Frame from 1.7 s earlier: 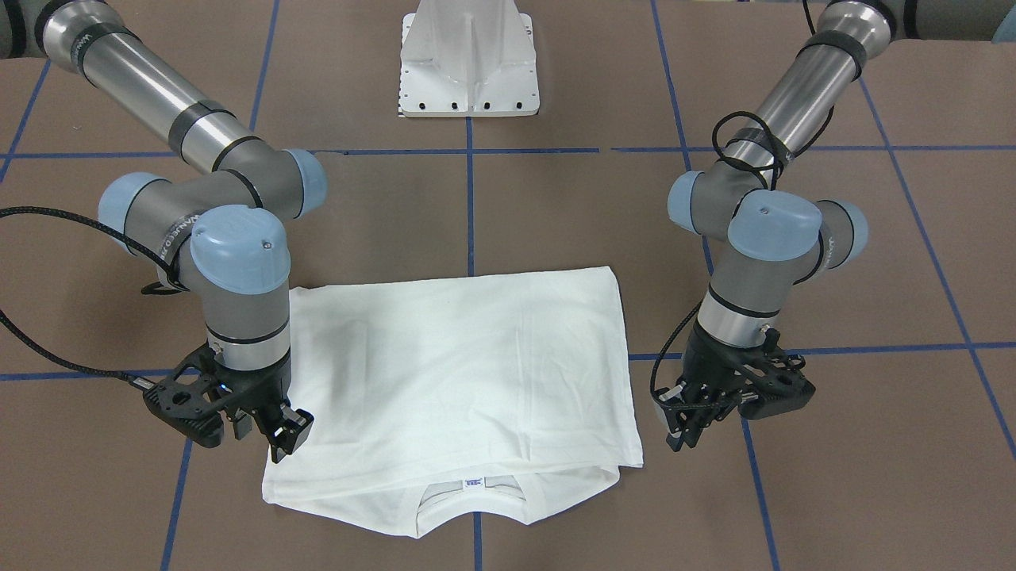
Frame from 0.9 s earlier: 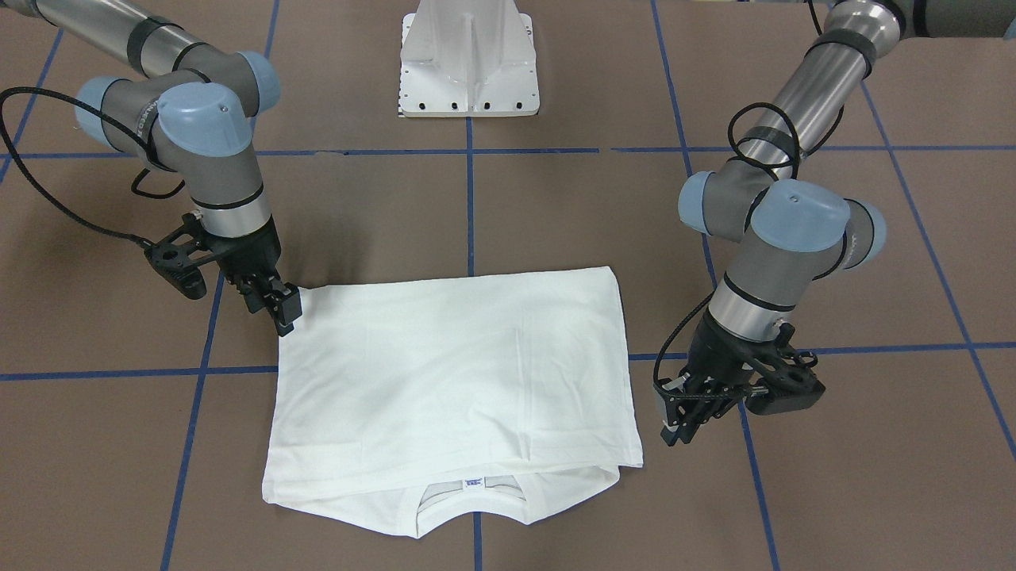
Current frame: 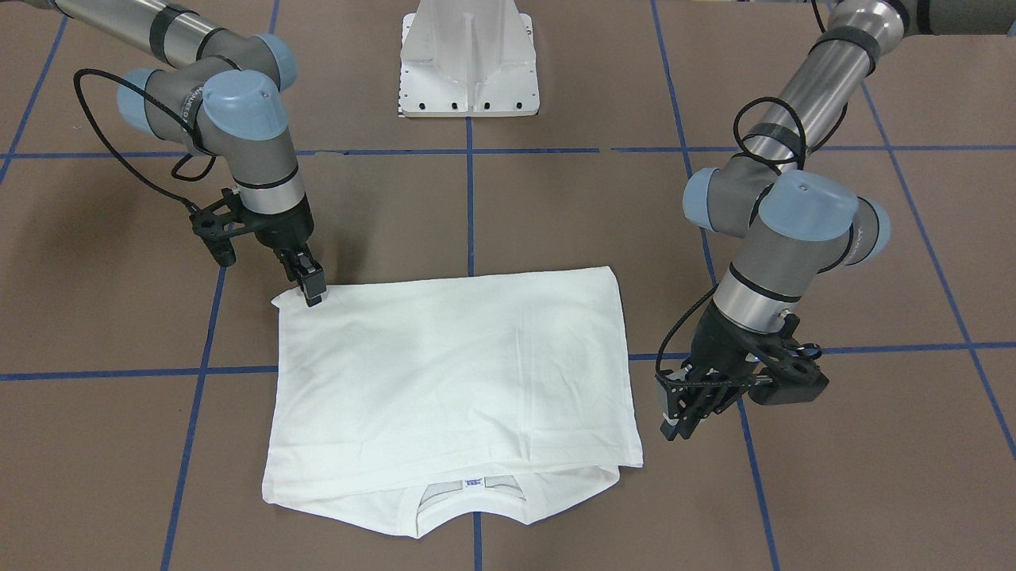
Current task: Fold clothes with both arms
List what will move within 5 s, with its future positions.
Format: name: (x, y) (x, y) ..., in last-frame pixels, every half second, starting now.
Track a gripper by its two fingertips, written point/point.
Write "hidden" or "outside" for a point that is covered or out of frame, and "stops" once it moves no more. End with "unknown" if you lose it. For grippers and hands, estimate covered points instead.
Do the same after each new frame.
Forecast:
white T-shirt: (454, 395) (451, 392) (449, 389) (443, 379) (415, 313) (396, 260) (391, 228) stops
robot's left gripper: (680, 435)/(666, 437) (681, 435)/(667, 436) (681, 435)/(666, 436) (678, 433)/(663, 434) (643, 378)/(629, 377) (591, 293)/(577, 293) (587, 248)/(567, 249) (588, 223)/(564, 230) (565, 215)/(542, 222) (560, 226)/(539, 234) (566, 239)/(553, 245)
robot's right gripper: (315, 303)/(297, 280) (306, 302)/(291, 281) (299, 295)/(294, 288) (298, 260)/(298, 260) (331, 167)/(331, 167) (347, 82)/(347, 82) (355, 71)/(339, 60) (334, 164)/(300, 135) (300, 252)/(264, 224) (294, 267)/(258, 238) (299, 272)/(262, 244)

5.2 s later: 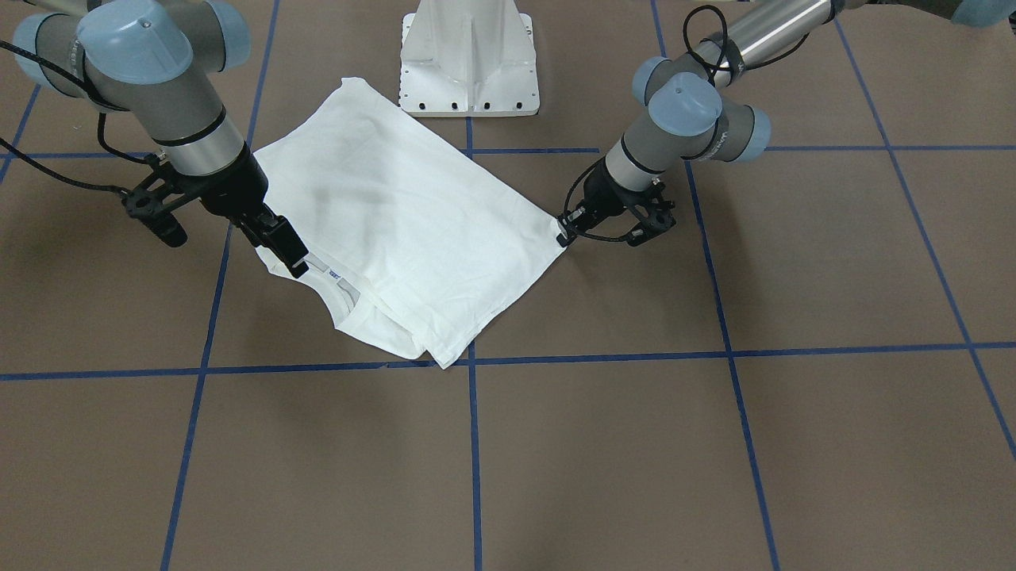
white T-shirt: (391, 227) (418, 259) (445, 291) (469, 321) (478, 337) (486, 352) stops
robot's left gripper: (562, 245)/(560, 245) (575, 261)/(574, 262) (607, 334)/(607, 334) (614, 438)/(613, 439) (609, 496)/(608, 497) (625, 432)/(600, 437) (633, 404)/(608, 408) (636, 400)/(612, 403) (640, 397)/(616, 401) stops
robot's right gripper: (302, 273)/(264, 245) (304, 277)/(266, 249) (303, 281)/(265, 252) (302, 287)/(265, 257) (313, 284)/(276, 255) (376, 254)/(340, 230) (414, 222)/(377, 202) (413, 218)/(377, 198) (409, 220)/(382, 205) (408, 221)/(384, 207) (398, 216)/(397, 215)

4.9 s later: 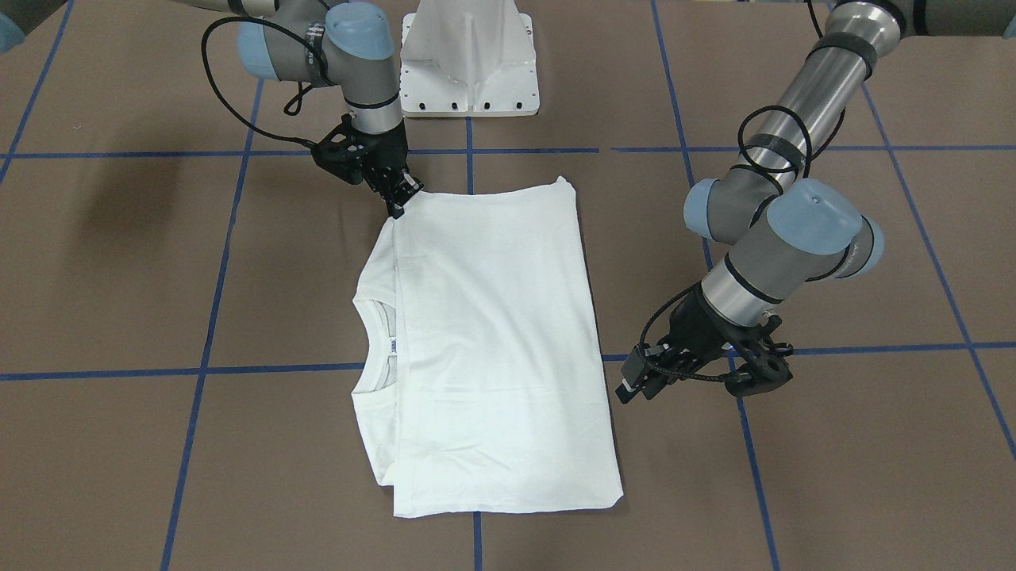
white T-shirt: (486, 352) (484, 349) (482, 345) (477, 338) (473, 332) (471, 330) (471, 329) (470, 328) (470, 328) (470, 310) (471, 282)
robot's left gripper: (643, 396)/(620, 399) (639, 392)/(617, 395) (638, 332)/(618, 334) (621, 261)/(604, 262) (594, 238)/(576, 241) (576, 221)/(558, 227) (560, 195)/(541, 201) (561, 185)/(541, 192) (558, 172)/(540, 180) (547, 173)/(546, 174) (546, 147)/(545, 147)
robot's right gripper: (402, 218)/(392, 213) (398, 214)/(397, 213) (395, 203)/(394, 202) (389, 195)/(387, 194) (382, 188)/(380, 187) (382, 185)/(380, 184) (383, 185)/(381, 184) (383, 184)/(382, 183) (385, 183)/(383, 182) (385, 182)/(383, 181) (388, 172)/(386, 171)

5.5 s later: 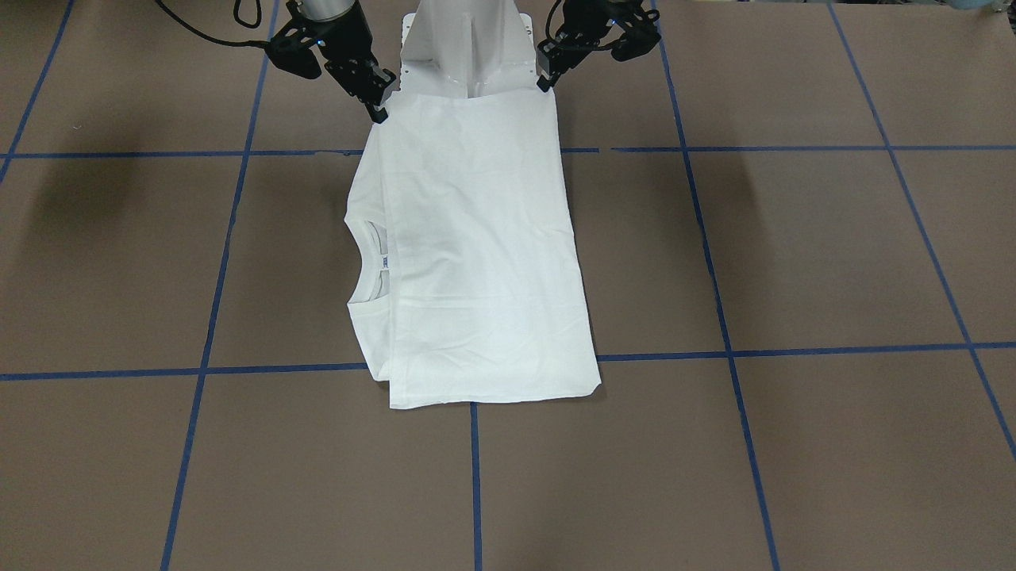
white T-shirt: (472, 255) (472, 255) (474, 263) (478, 291) (482, 319) (479, 322) stops
robot's left gripper: (542, 90)/(541, 90) (550, 83)/(549, 83) (569, 168)/(567, 168) (583, 249)/(581, 249) (598, 338)/(596, 338) (661, 382)/(620, 387) (718, 356)/(663, 353) (899, 323)/(830, 306) outside outside outside/(1012, 181)
robot's right gripper: (382, 121)/(381, 121) (372, 119)/(370, 118) (373, 181)/(371, 180) (371, 261)/(369, 260) (379, 343)/(377, 343) (348, 414)/(308, 403) (240, 414)/(175, 402) (70, 338)/outside outside outside outside

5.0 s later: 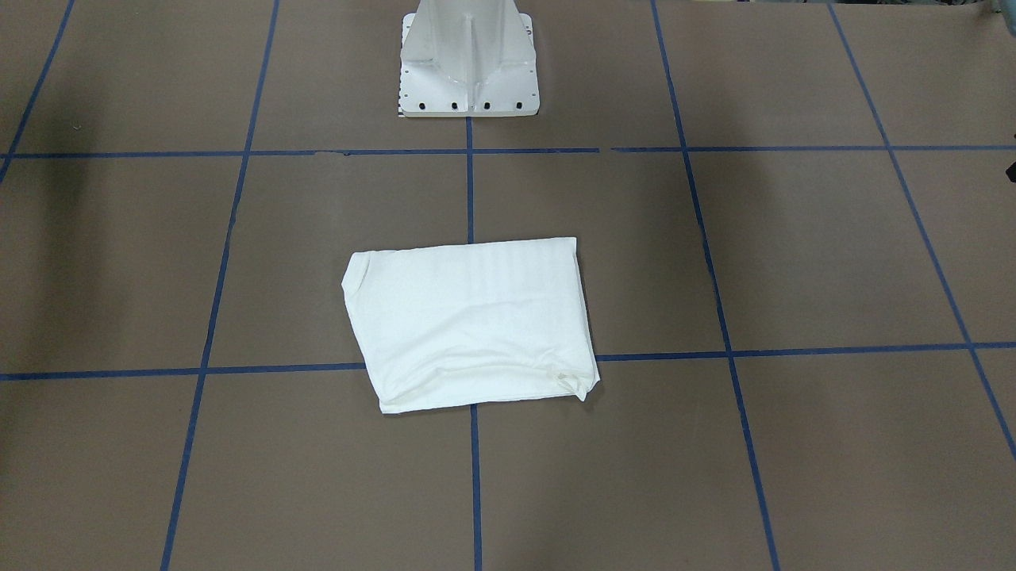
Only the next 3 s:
robot's left gripper: outside/(1012, 179) outside outside stops

